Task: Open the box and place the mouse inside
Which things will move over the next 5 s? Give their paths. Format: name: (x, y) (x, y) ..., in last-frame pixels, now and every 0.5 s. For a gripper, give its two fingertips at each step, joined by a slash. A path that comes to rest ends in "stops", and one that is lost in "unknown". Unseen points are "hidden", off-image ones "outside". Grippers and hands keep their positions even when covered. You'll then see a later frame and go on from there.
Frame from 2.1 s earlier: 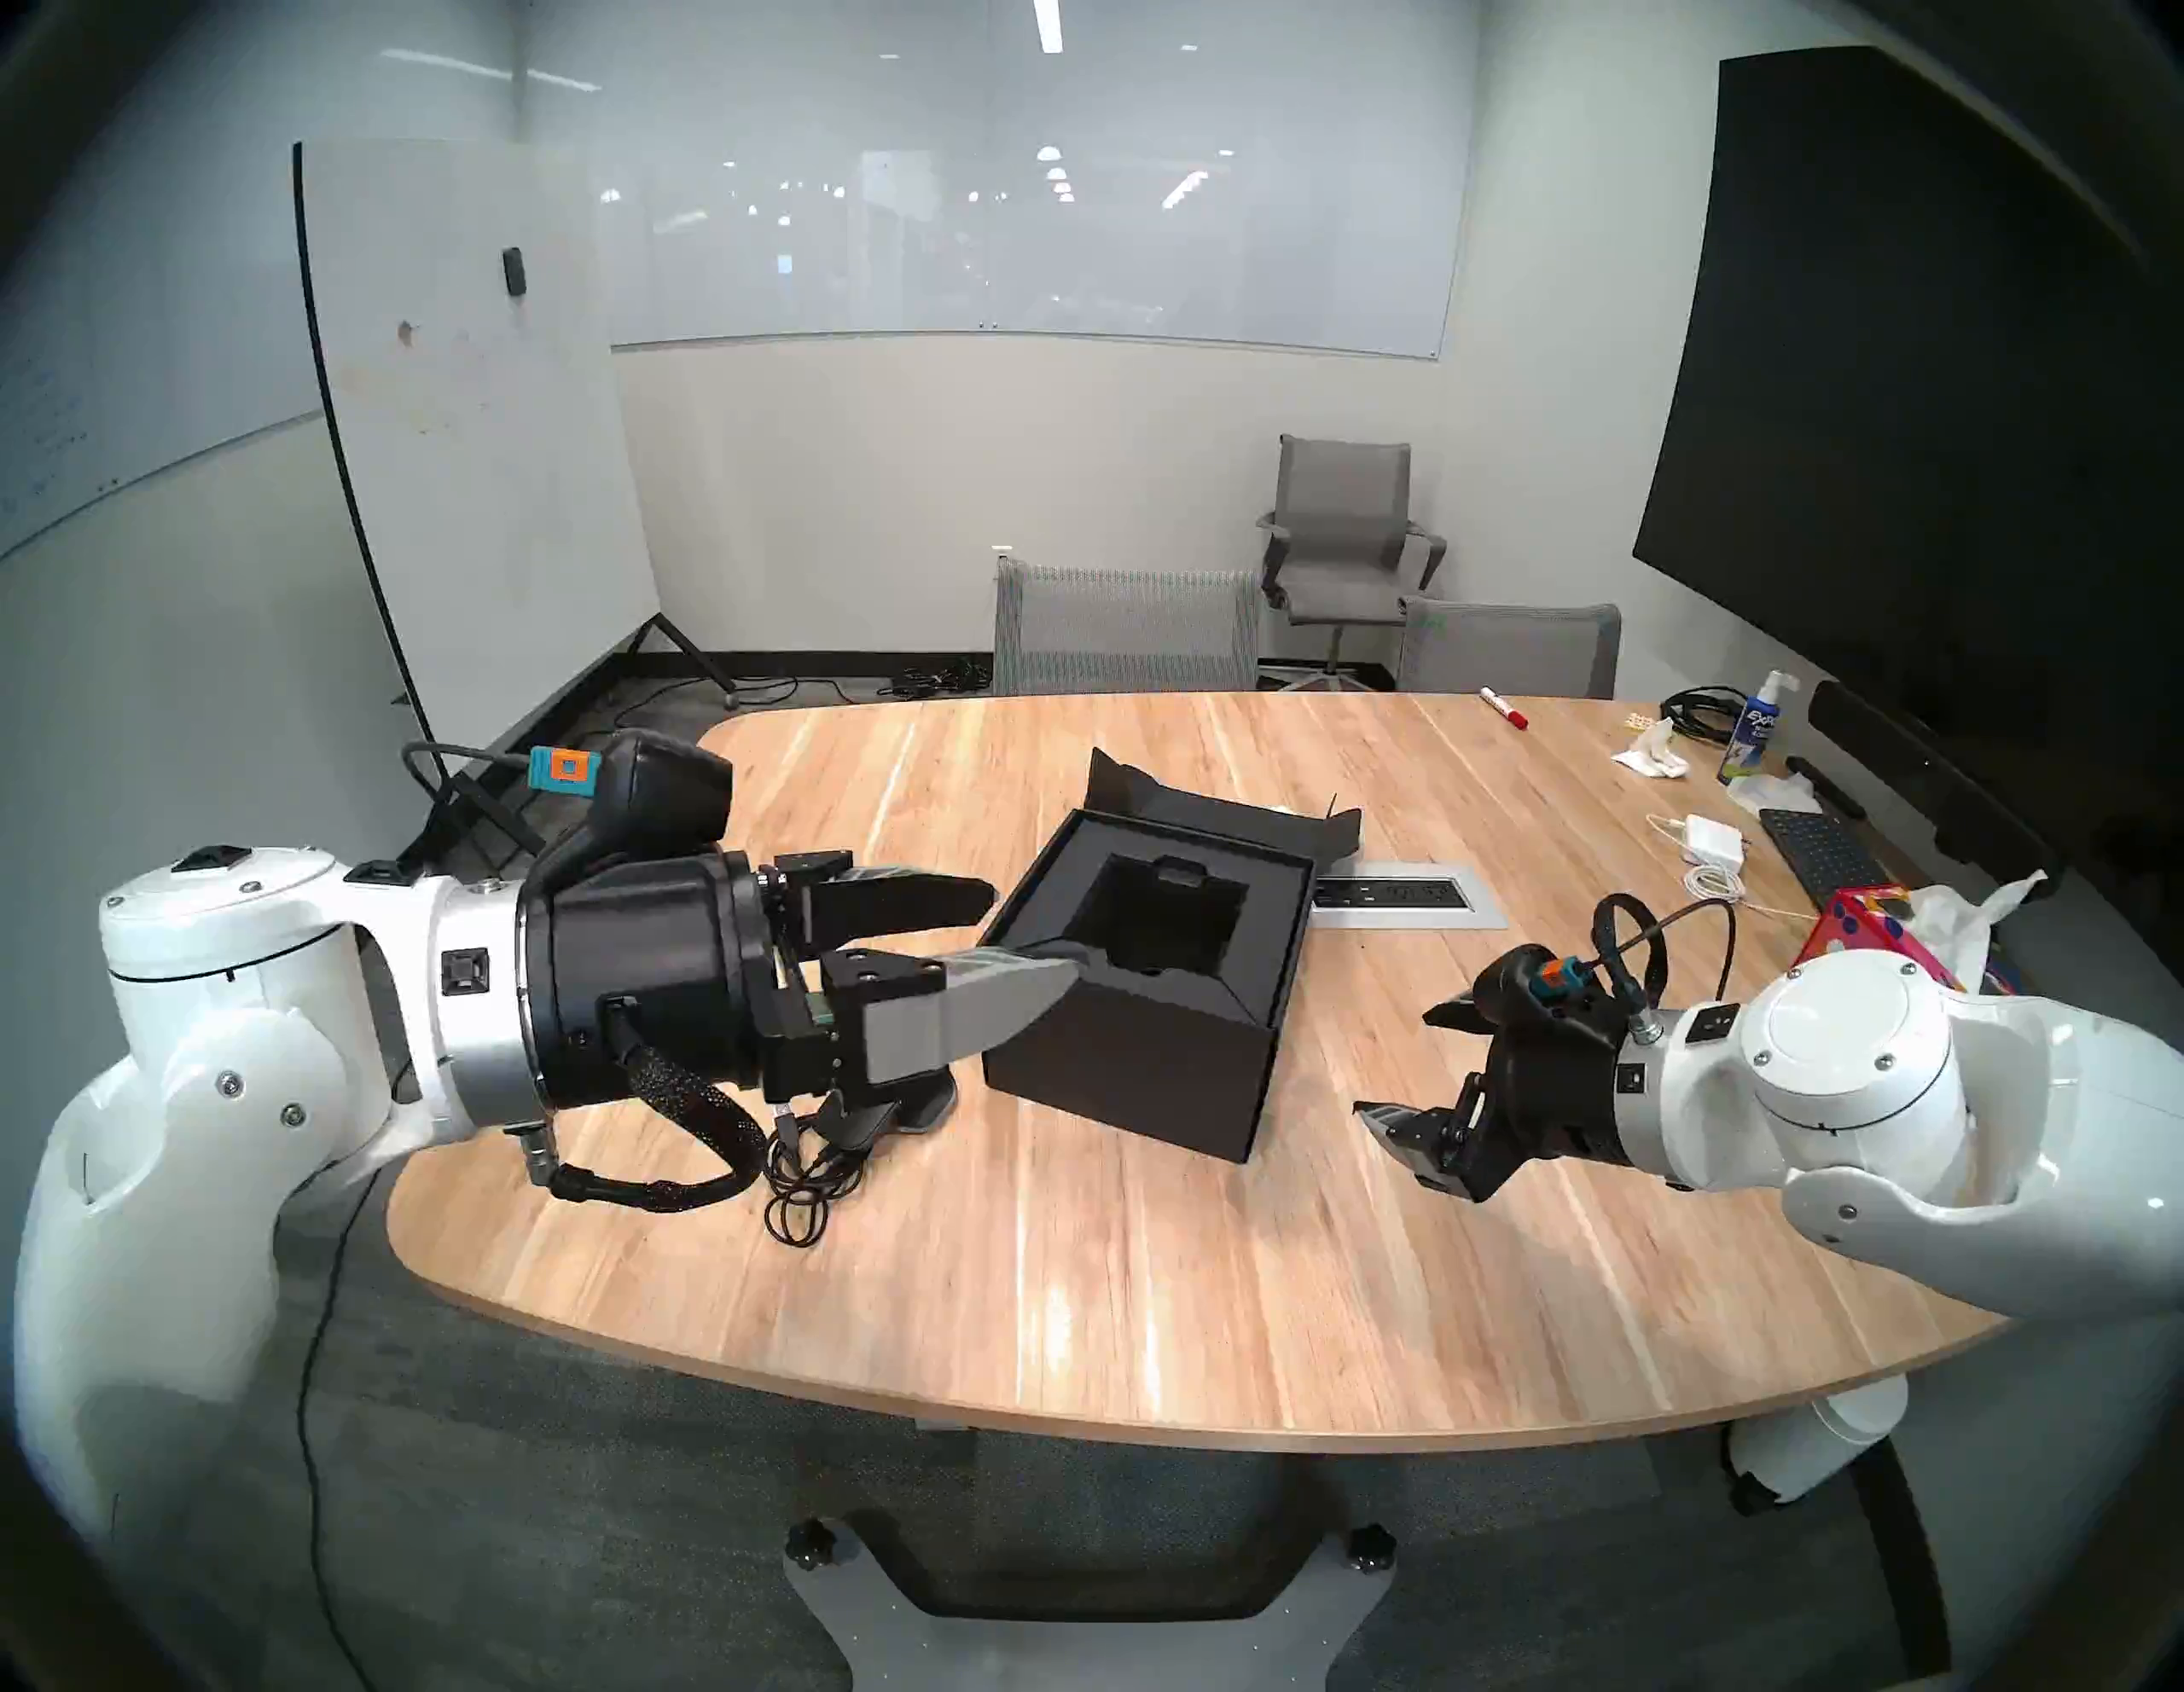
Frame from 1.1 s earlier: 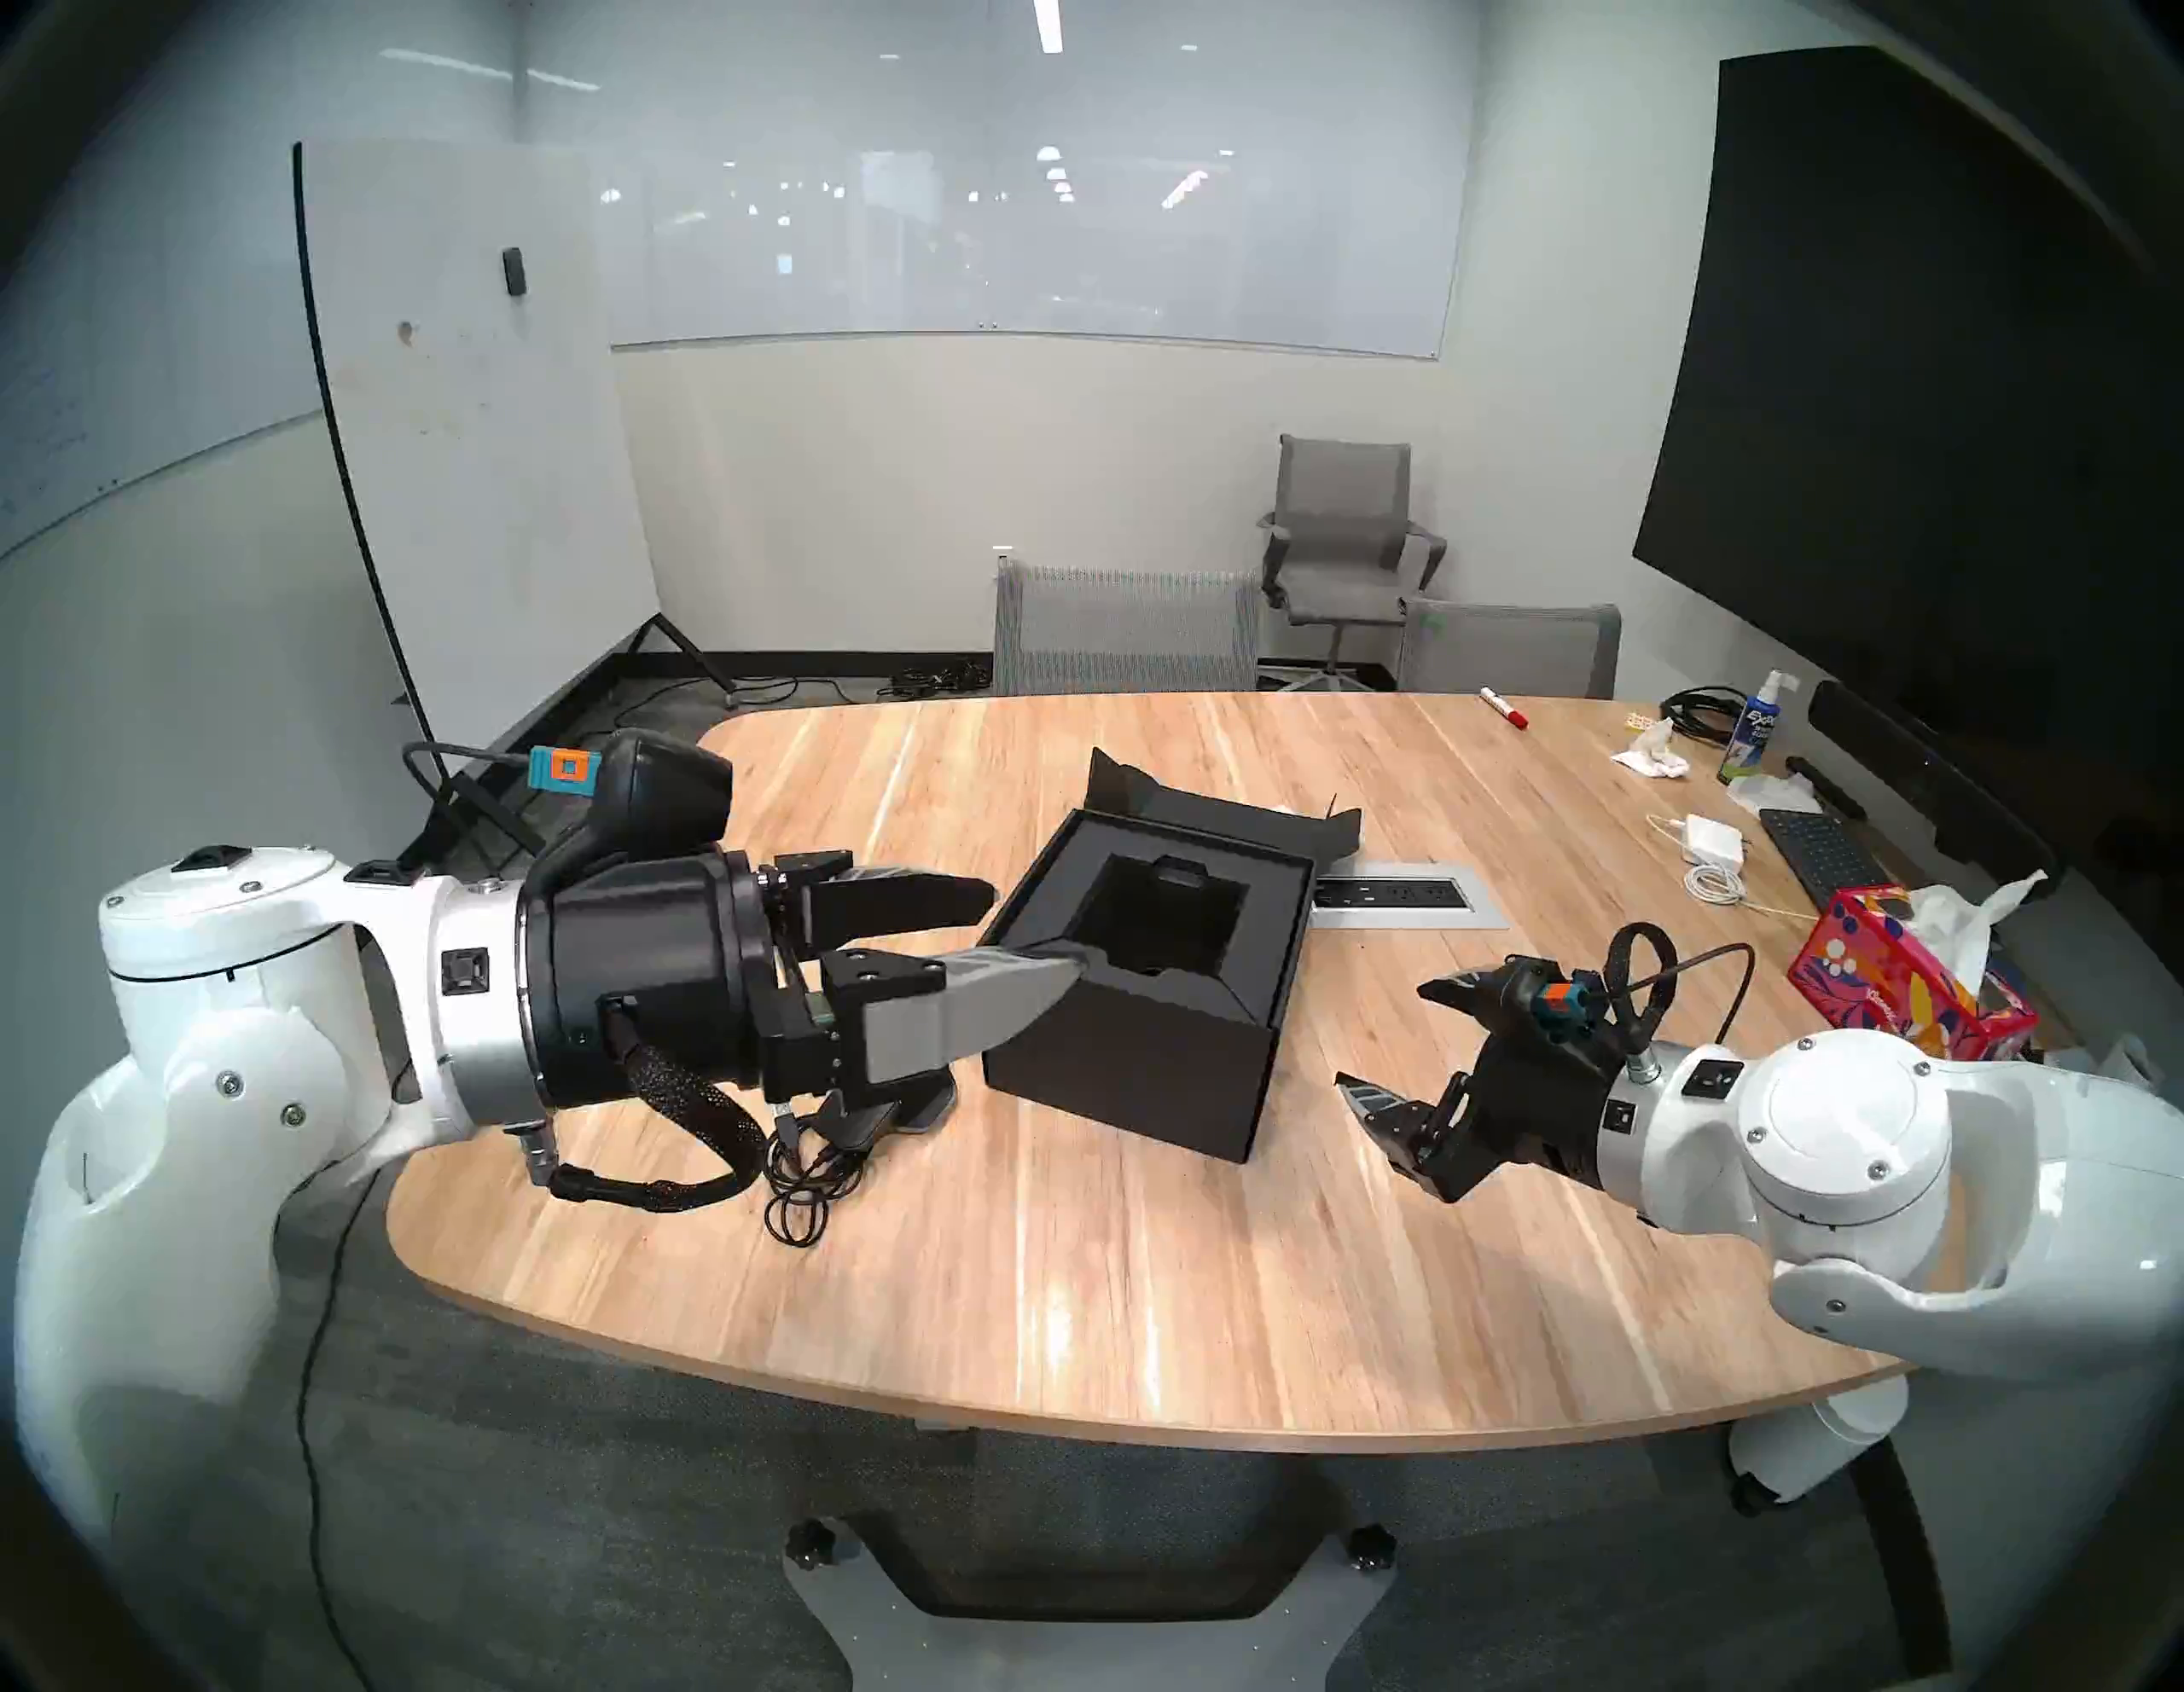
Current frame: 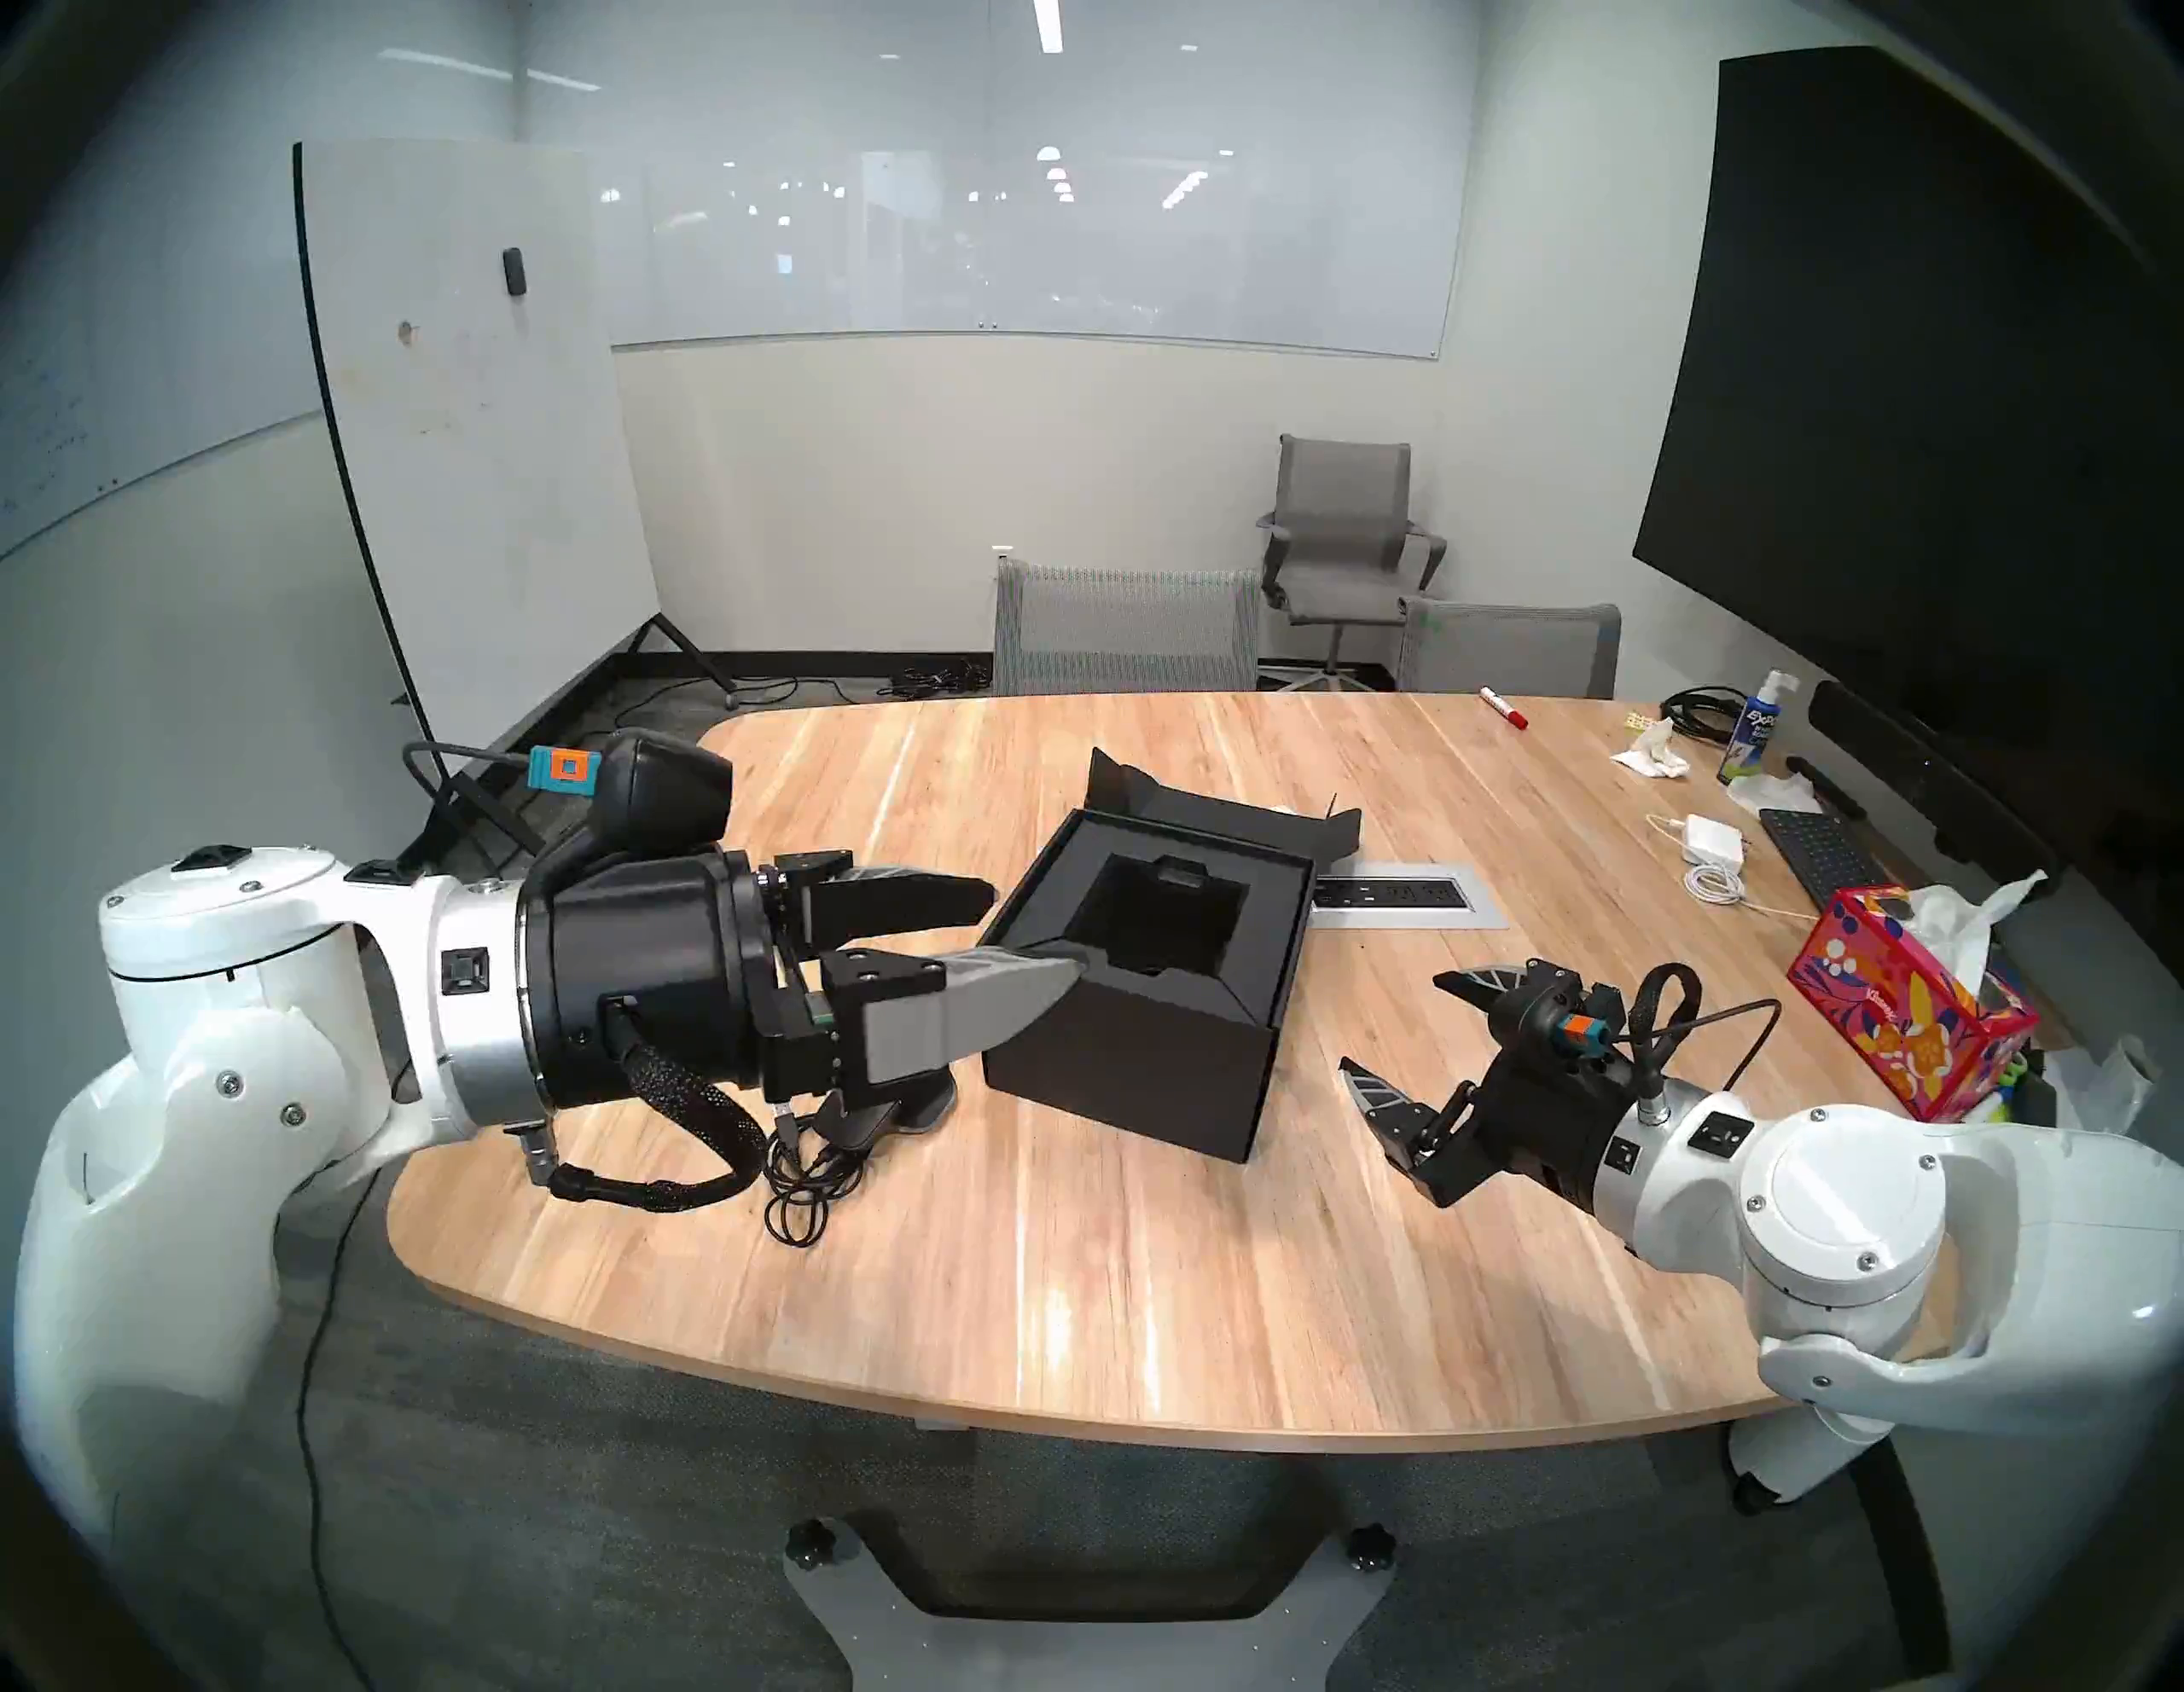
robot's left gripper: (1002, 893)/(1082, 956) (1002, 893)/(1082, 956) (1002, 893)/(1082, 956) (1002, 893)/(1082, 956) (1002, 893)/(1082, 956) (1001, 893)/(1082, 956) (978, 873)/(1063, 932) (896, 849)/(985, 908) (854, 858)/(944, 926) (879, 882)/(966, 958) (866, 863)/(948, 935)
robot's right gripper: (1433, 983)/(1347, 1062) (1440, 979)/(1351, 1056) (1446, 975)/(1354, 1050) (1450, 972)/(1357, 1047) (1454, 970)/(1359, 1043) (1457, 968)/(1361, 1041) stops

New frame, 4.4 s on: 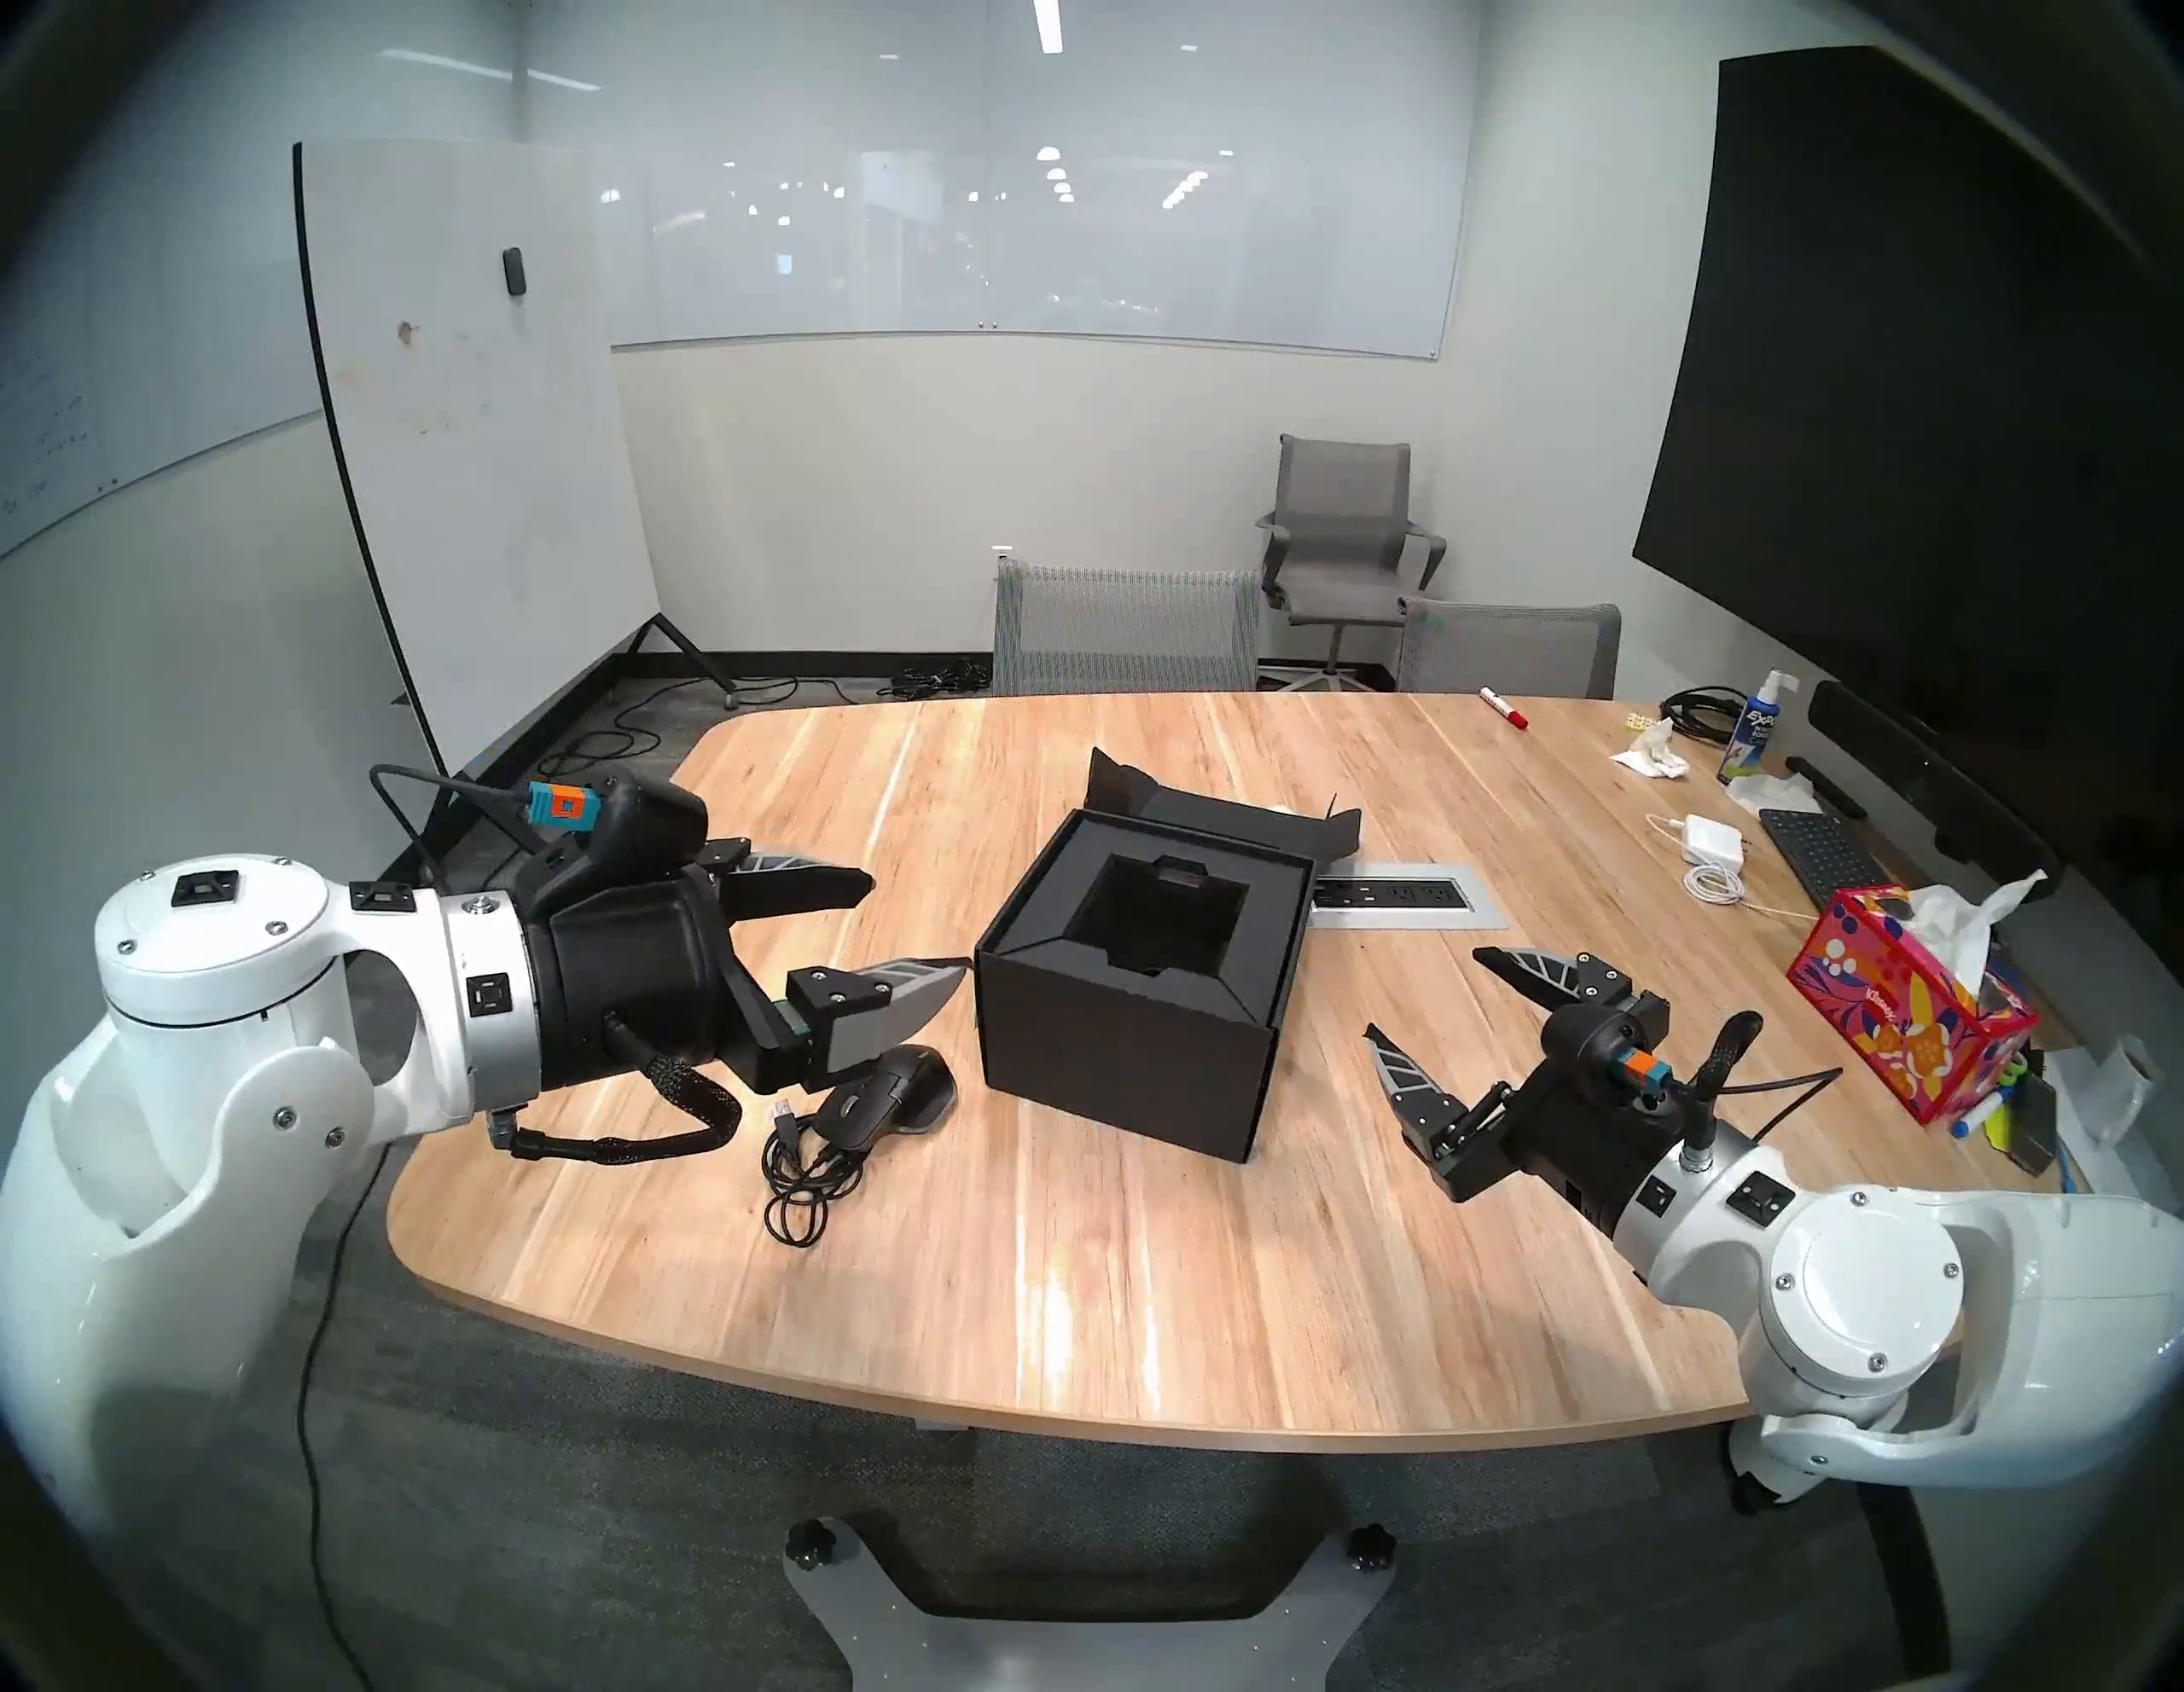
robot's left gripper: (879, 881)/(967, 957) (870, 866)/(953, 938) (837, 867)/(912, 944) (772, 907)/(836, 990) (714, 995)/(767, 1085) (712, 1062)/(762, 1160) (752, 1114)/(815, 1206) (799, 1125)/(872, 1206) (798, 1095)/(876, 1160) (822, 1073)/(900, 1130) (840, 1039)/(917, 1091)

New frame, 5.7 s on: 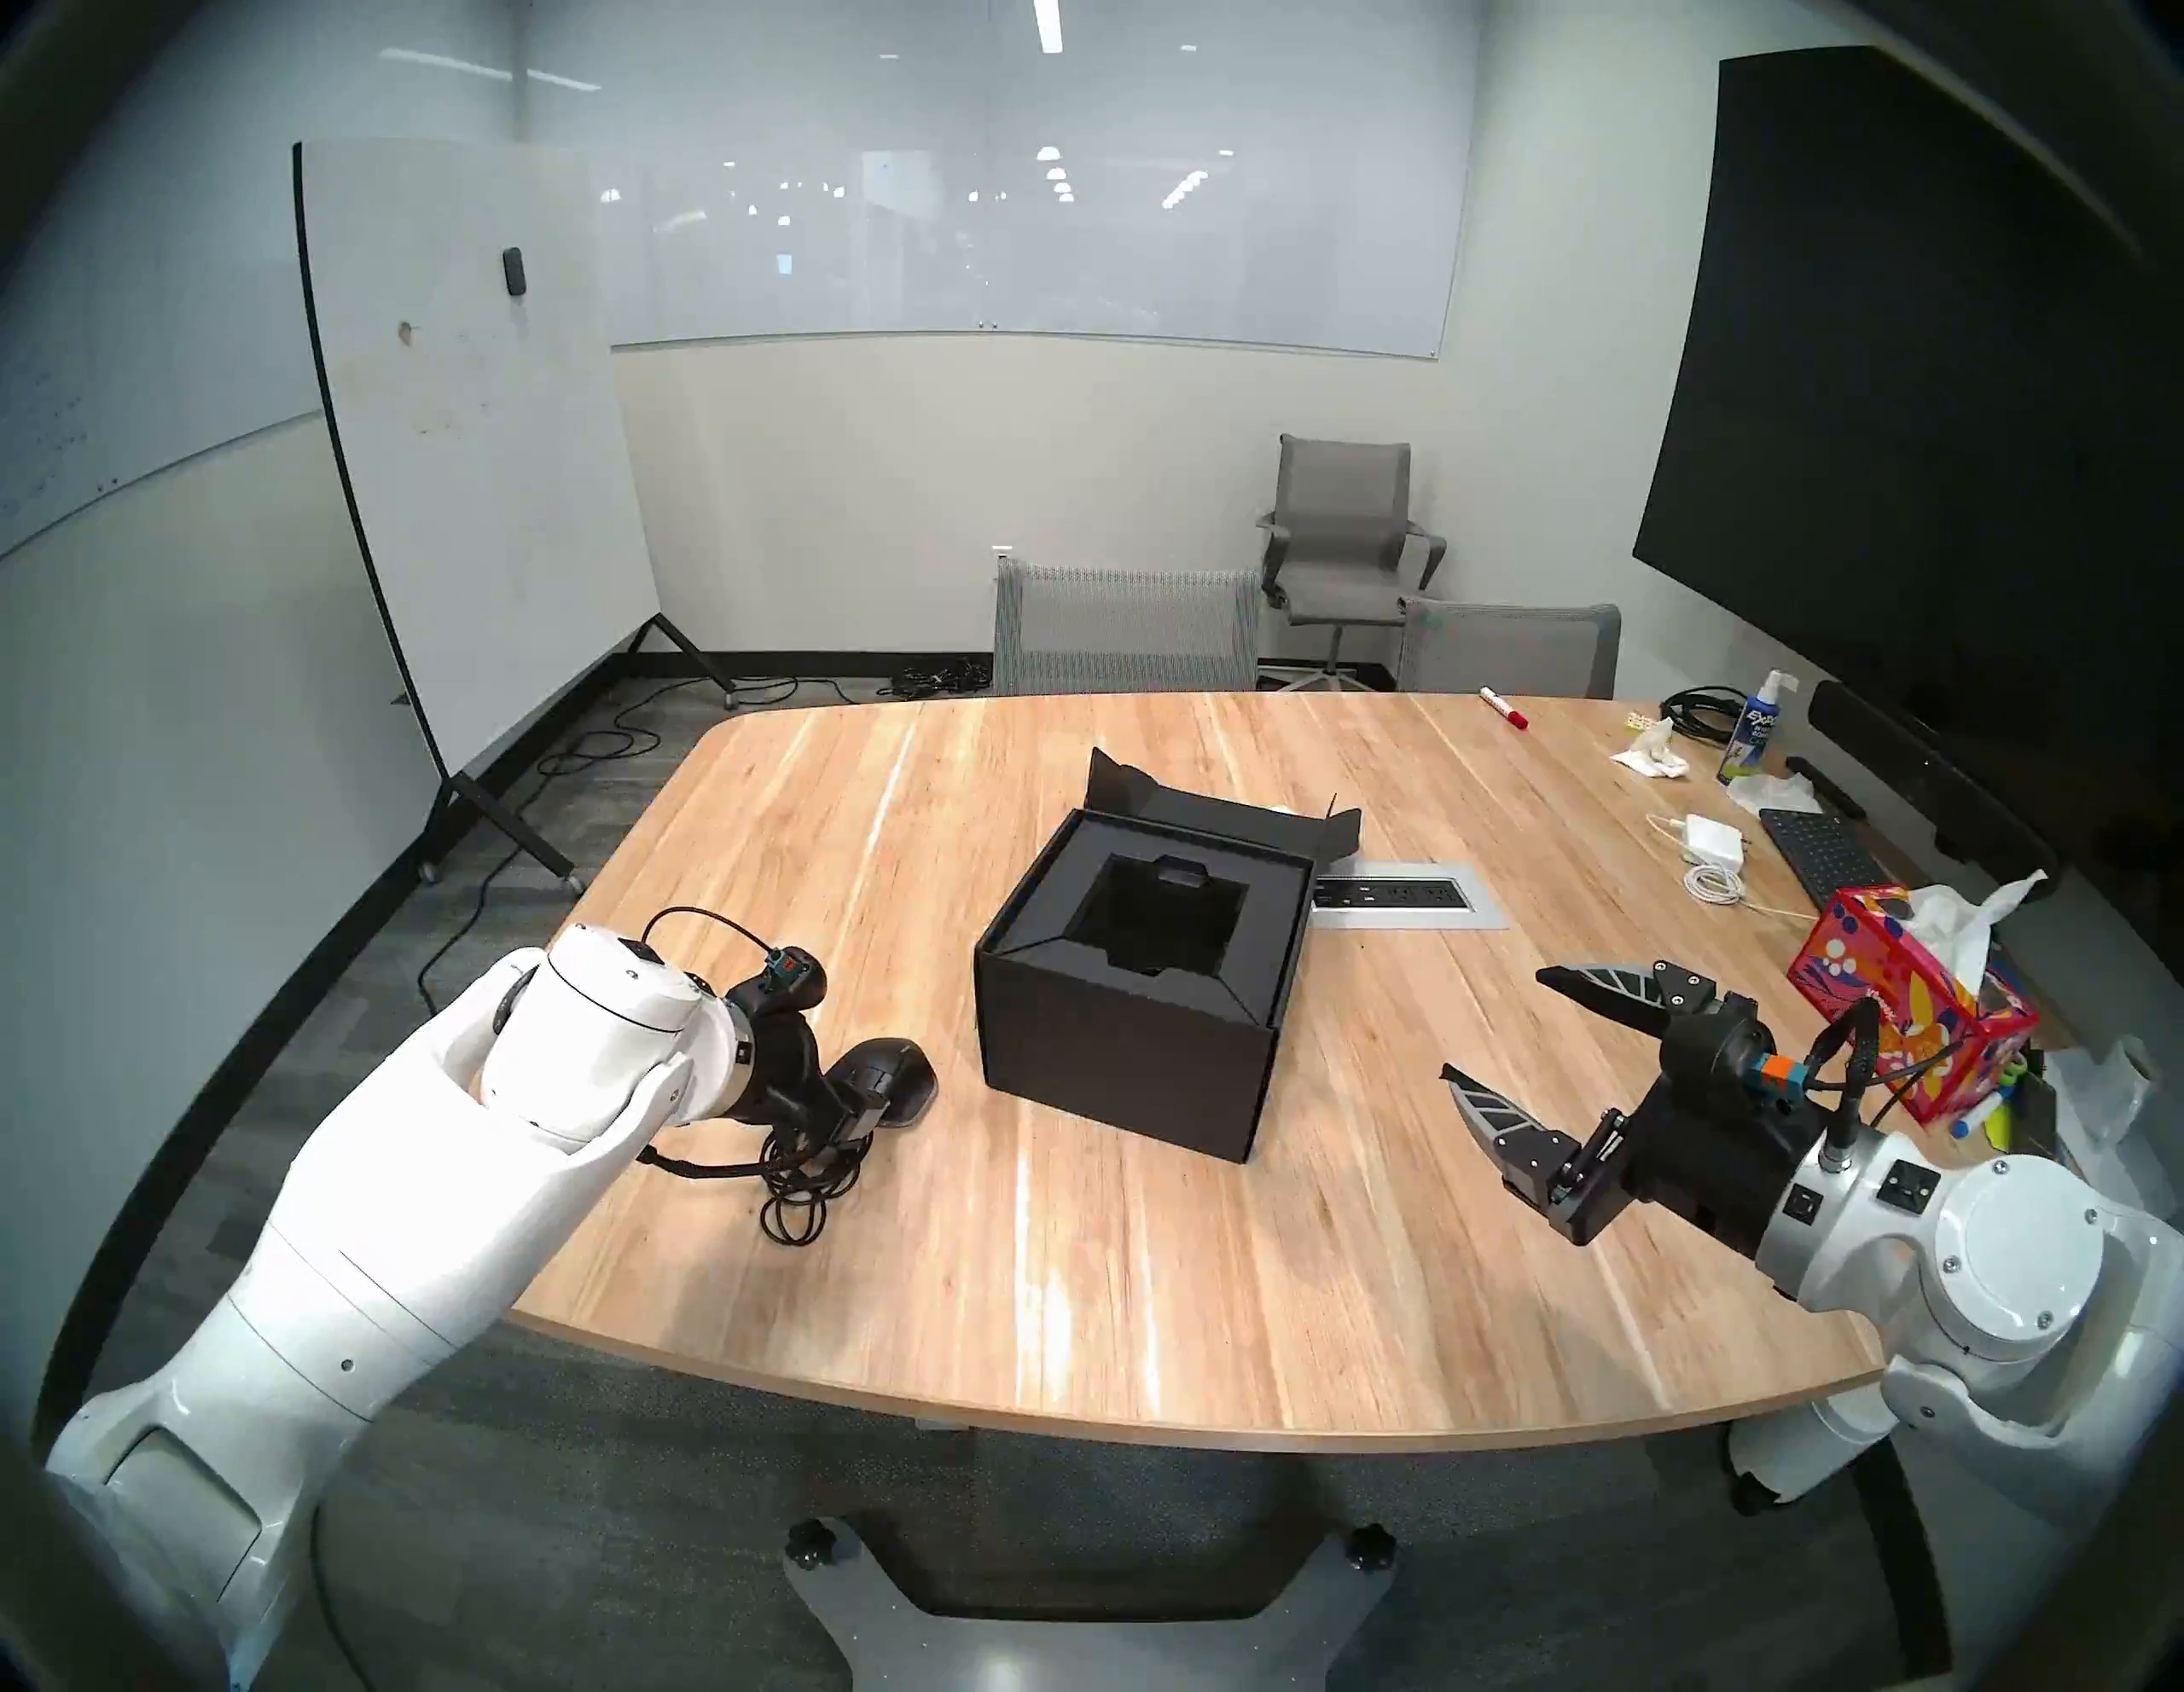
black wired mouse: (863, 1102) (861, 1102) (859, 1102) (858, 1101) (865, 1100) (874, 1098) (893, 1059) (902, 1035) (904, 1020) (926, 981) (954, 937)
robot's left gripper: (812, 1041)/(883, 1096) (804, 1054)/(874, 1110) (795, 1092)/(864, 1149) (799, 1105)/(861, 1157) (817, 1116)/(851, 1146) (823, 1125)/(856, 1150) (848, 1080)/(873, 1098) (868, 1026)/(894, 1042) (897, 961)/(901, 963) (915, 906)/(918, 908) (944, 844)/(947, 846)

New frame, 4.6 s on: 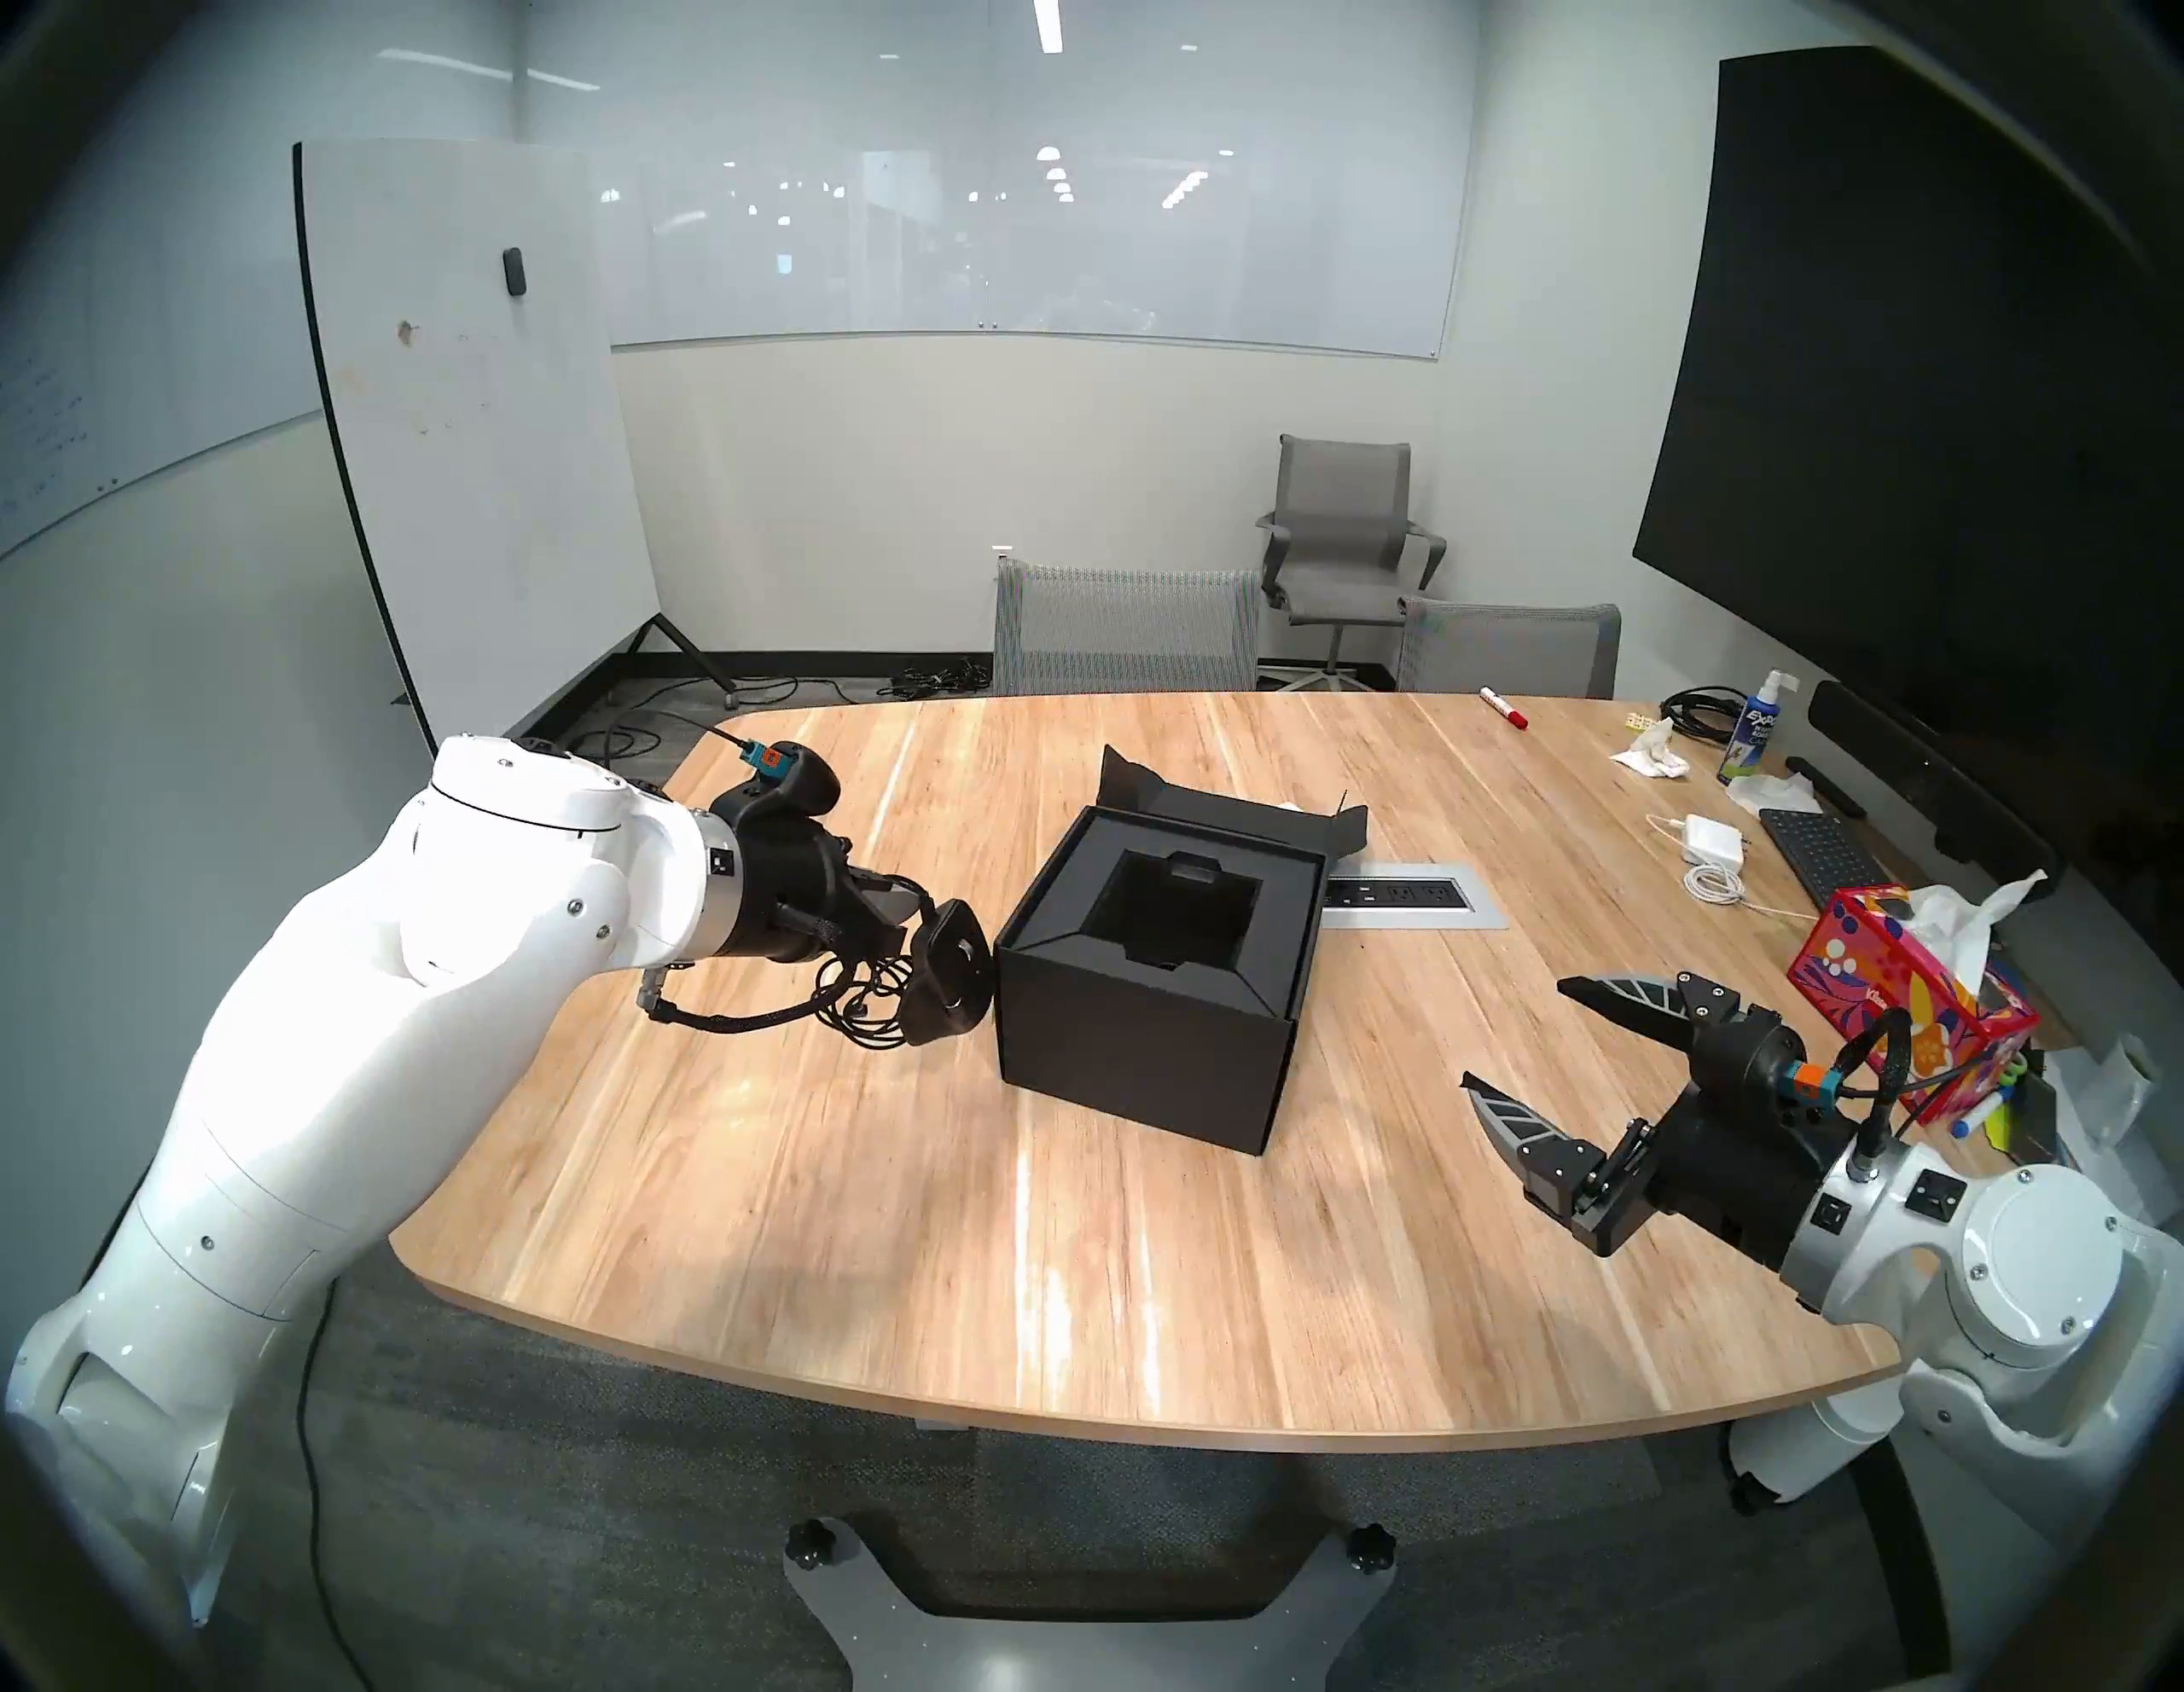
black wired mouse: (932, 972) (959, 928) (1002, 922) (1044, 916) (1092, 904) (1153, 911) (1228, 911) (1252, 914) (1243, 879) (1214, 862) (1190, 877)
robot's left gripper: (920, 896)/(923, 898) (948, 836)/(951, 837) (978, 820)/(981, 822) (1033, 786)/(1037, 788) (1091, 797)/(1096, 798) (1160, 804)/(1164, 806) (1234, 814)/(1239, 816) (1258, 797)/(1263, 798) (1251, 765)/(1255, 766) (1224, 740)/(1229, 741) (1193, 754)/(1197, 755)

